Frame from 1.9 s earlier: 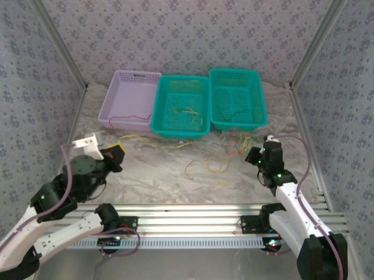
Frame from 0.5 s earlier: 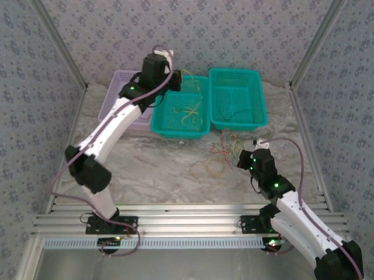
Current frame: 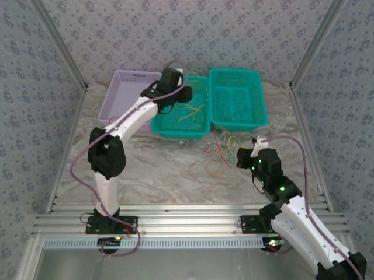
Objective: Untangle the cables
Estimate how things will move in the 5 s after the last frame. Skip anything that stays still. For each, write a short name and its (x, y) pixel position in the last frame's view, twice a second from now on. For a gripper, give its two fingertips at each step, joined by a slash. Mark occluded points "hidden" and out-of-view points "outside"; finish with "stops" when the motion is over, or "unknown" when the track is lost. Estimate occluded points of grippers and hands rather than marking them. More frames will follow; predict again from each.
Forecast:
red cable: (218, 149) (214, 150) (208, 154) (202, 156) (203, 154) (201, 151) (195, 138) (190, 125) (165, 116) (140, 106) (134, 104)
long yellow cable: (213, 162) (209, 162) (203, 164) (198, 166) (198, 166) (199, 165) (209, 162) (219, 160) (220, 159) (220, 159) (216, 157)
green cable: (230, 150) (227, 150) (220, 153) (215, 155) (214, 153) (216, 152) (226, 151) (236, 149) (237, 153) (238, 157) (231, 158)
short yellow cable: (230, 141) (226, 141) (218, 144) (212, 147) (212, 146) (214, 144) (224, 143) (234, 142) (236, 146) (238, 151) (233, 151)
robot's left gripper: (178, 93)/(189, 92) (172, 94)/(192, 93) (178, 128)/(196, 126) (199, 136)/(208, 134) (196, 141)/(203, 141) (191, 138)/(191, 138) (181, 133)/(181, 133) (167, 113)/(167, 113) (140, 96)/(140, 96) (122, 91)/(122, 91) (122, 90)/(123, 90)
robot's right gripper: (239, 148)/(239, 148) (236, 148)/(236, 148) (231, 149)/(231, 149) (222, 152)/(222, 152) (223, 149)/(223, 149) (223, 149)/(223, 149) (231, 147)/(231, 147) (243, 149)/(243, 149) (250, 161)/(250, 161) (248, 160)/(248, 160) (242, 157)/(242, 157)

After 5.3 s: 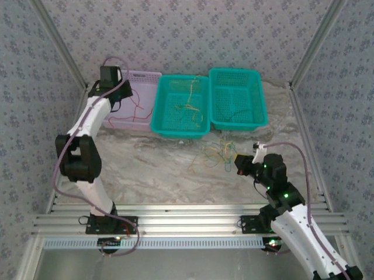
long yellow cable: (212, 156) (206, 157) (203, 153) (202, 150) (202, 149) (203, 149) (201, 149) (199, 151) (197, 152) (195, 152) (191, 147)
green cable: (224, 157) (218, 158) (215, 153) (213, 150) (212, 148) (212, 147) (211, 147) (209, 149) (206, 153) (204, 155) (205, 149)
short yellow cable: (227, 149) (222, 149) (219, 145) (218, 142) (217, 139) (217, 139) (215, 139) (212, 141) (208, 143) (207, 145) (218, 142)
robot's left gripper: (125, 89)/(125, 89) (130, 95)/(142, 91) (130, 85)/(148, 79) (169, 121)/(186, 119) (192, 145)/(205, 142) (197, 154)/(211, 151) (189, 158)/(205, 164) (190, 157)/(204, 169) (194, 159)/(201, 165) (194, 160)/(195, 160) (177, 153)/(177, 153)
robot's right gripper: (235, 156)/(235, 156) (229, 156)/(229, 156) (228, 150)/(228, 150) (225, 147)/(225, 147) (226, 144)/(226, 144) (224, 145)/(224, 145) (224, 144)/(224, 144) (220, 147)/(220, 147) (215, 148)/(215, 148) (214, 151)/(214, 151) (226, 150)/(226, 150)

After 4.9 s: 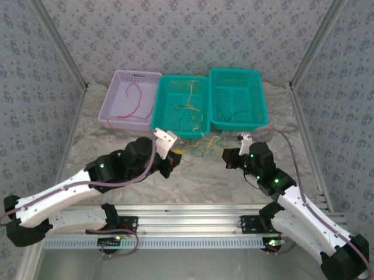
long yellow cable: (192, 147) (186, 148) (164, 149) (158, 125) (140, 104) (179, 90) (188, 92) (190, 97) (191, 100) stops
green cable: (202, 149) (218, 149) (238, 154) (241, 154) (238, 155) (235, 156) (229, 158) (223, 160) (218, 160) (214, 159) (210, 159)
short yellow cable: (214, 142) (232, 142) (248, 157) (250, 157) (247, 158) (243, 159) (237, 158) (231, 158) (227, 155) (222, 151) (218, 147)
robot's left gripper: (181, 153)/(182, 153) (157, 150)/(158, 151) (126, 135)/(126, 135) (122, 108)/(122, 108) (113, 56)/(114, 56) (148, 41)/(149, 41) (164, 32)/(164, 32) (186, 65)/(187, 65) (186, 81)/(196, 82) (179, 84)/(199, 87) (186, 127)/(204, 135)
robot's right gripper: (223, 150)/(223, 150) (240, 154)/(240, 154) (256, 167)/(256, 167) (257, 167)/(257, 167) (254, 168)/(254, 168) (252, 166)/(252, 166) (251, 163)/(251, 163) (245, 163)/(245, 163) (237, 163)/(238, 163) (237, 152)/(237, 152) (227, 153)/(227, 153)

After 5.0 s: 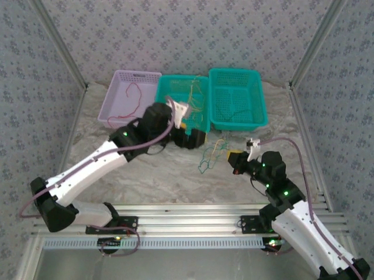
green cable: (210, 159) (208, 161) (207, 159) (203, 156) (185, 147) (167, 131) (148, 110) (144, 97) (160, 94) (197, 100) (219, 107)
short yellow cable: (218, 147) (214, 149) (214, 147) (214, 146) (219, 145) (222, 144) (223, 143) (227, 140) (234, 134) (242, 133) (244, 134)
robot's left gripper: (185, 126)/(204, 134) (191, 154)/(206, 161) (198, 158)/(204, 161) (198, 157)/(198, 157) (160, 135)/(160, 135) (121, 117)/(121, 117) (125, 100)/(126, 100) (121, 93)/(121, 93) (150, 85)/(151, 85) (216, 69)/(216, 69) (219, 93)/(226, 93)
robot's right gripper: (227, 152)/(227, 152) (223, 155)/(223, 155) (224, 153)/(224, 153) (223, 153)/(223, 153) (228, 154)/(228, 154) (244, 163)/(244, 163) (241, 160)/(241, 160) (239, 159)/(239, 159) (250, 154)/(250, 154) (262, 155)/(262, 155) (264, 157)/(264, 157)

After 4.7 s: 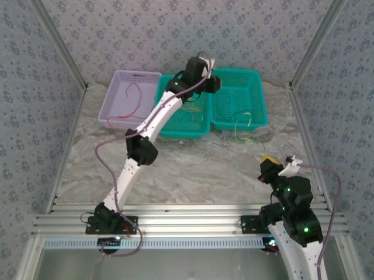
green cable: (217, 104) (221, 109) (223, 113) stops
short yellow cable: (245, 133) (244, 134) (238, 134) (221, 134) (201, 122) (183, 99) (177, 105) (179, 113) stops
robot's left gripper: (218, 83)/(219, 83) (220, 94)/(232, 95) (204, 69)/(223, 74) (179, 129)/(197, 136) (140, 140)/(161, 145) (122, 149)/(145, 152) (121, 150)/(144, 153) (121, 150)/(144, 152) (110, 141)/(136, 141) (92, 141)/(116, 134) (85, 143)/(107, 134)
robot's right gripper: (264, 157)/(265, 157) (264, 158)/(264, 158) (258, 156)/(258, 156) (238, 155)/(238, 155) (226, 136)/(226, 136) (199, 101)/(199, 101) (192, 111)/(192, 111) (194, 109)/(202, 110) (227, 96)/(249, 99) (256, 124)/(278, 129) (261, 131)/(281, 136)

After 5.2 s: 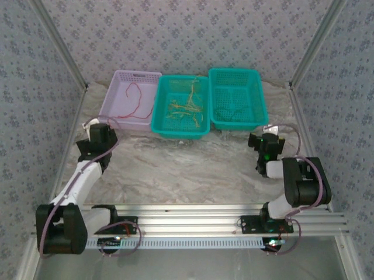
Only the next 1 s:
robot's left gripper: (85, 142)/(107, 134) (99, 140)/(119, 135) (102, 135)/(122, 131)

